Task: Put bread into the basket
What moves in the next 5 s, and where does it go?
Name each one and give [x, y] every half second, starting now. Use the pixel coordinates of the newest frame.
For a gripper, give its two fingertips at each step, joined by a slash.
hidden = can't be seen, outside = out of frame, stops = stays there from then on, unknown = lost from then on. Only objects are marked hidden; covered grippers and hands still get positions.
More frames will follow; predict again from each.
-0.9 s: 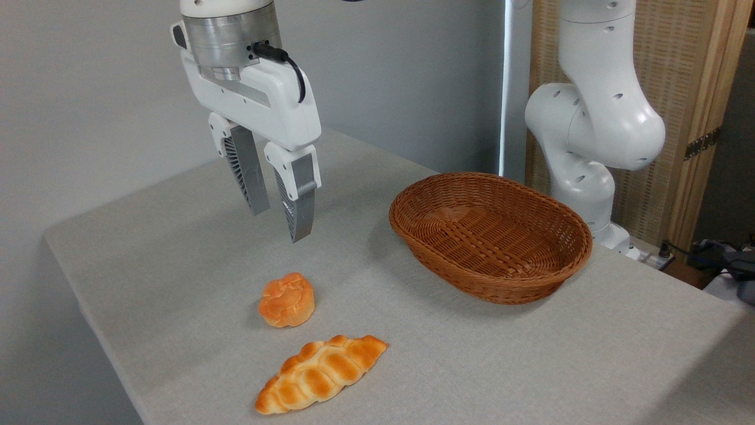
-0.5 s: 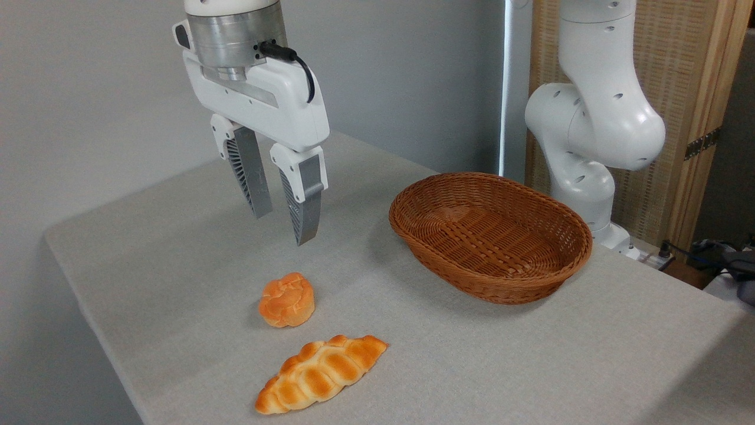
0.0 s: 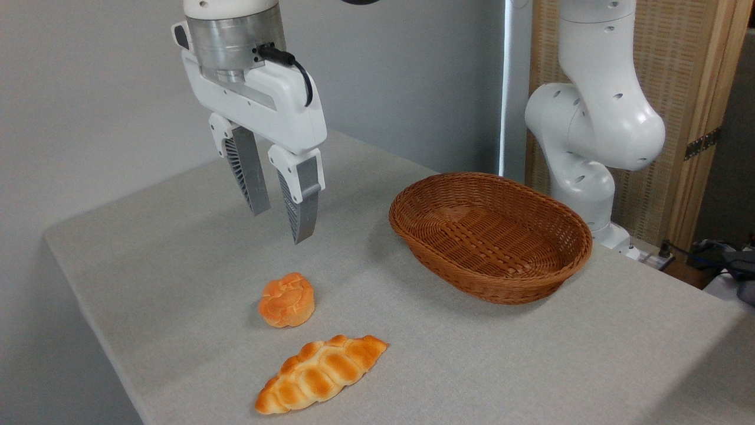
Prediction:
round orange bread bun: [287, 300] [287, 300] [287, 300] [287, 300] [287, 300] [287, 300] [287, 301] [297, 279] [337, 223] [404, 191] [440, 194]
white gripper with gray fingers: [261, 212]/[303, 240] [254, 237]/[287, 267] [264, 259]/[292, 290] [272, 276]/[299, 306] [273, 284]/[298, 312] [274, 286]/[297, 312] [276, 289]/[295, 310] [287, 266]/[304, 283] [326, 210]/[343, 226] [393, 181]/[408, 195] [429, 183]/[441, 197]

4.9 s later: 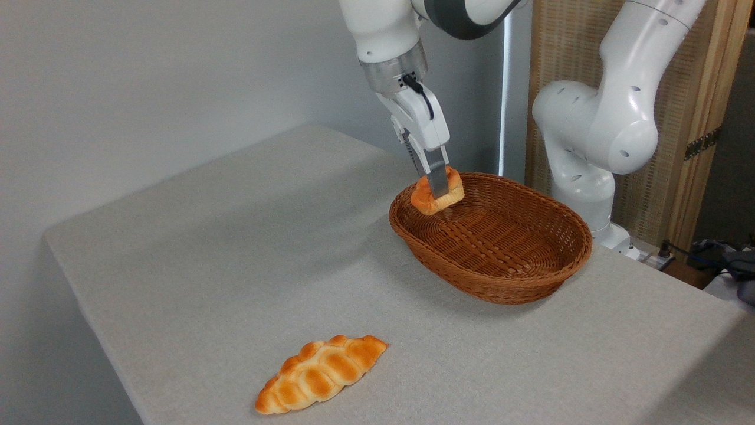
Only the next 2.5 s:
round orange bread bun: [438, 190] [450, 211] [459, 224] stops
white gripper with gray fingers: [428, 183]/[441, 196] [431, 184]/[441, 202] [420, 180]/[431, 202] [369, 163]/[388, 190] [304, 161]/[334, 189] [278, 178]/[315, 204]

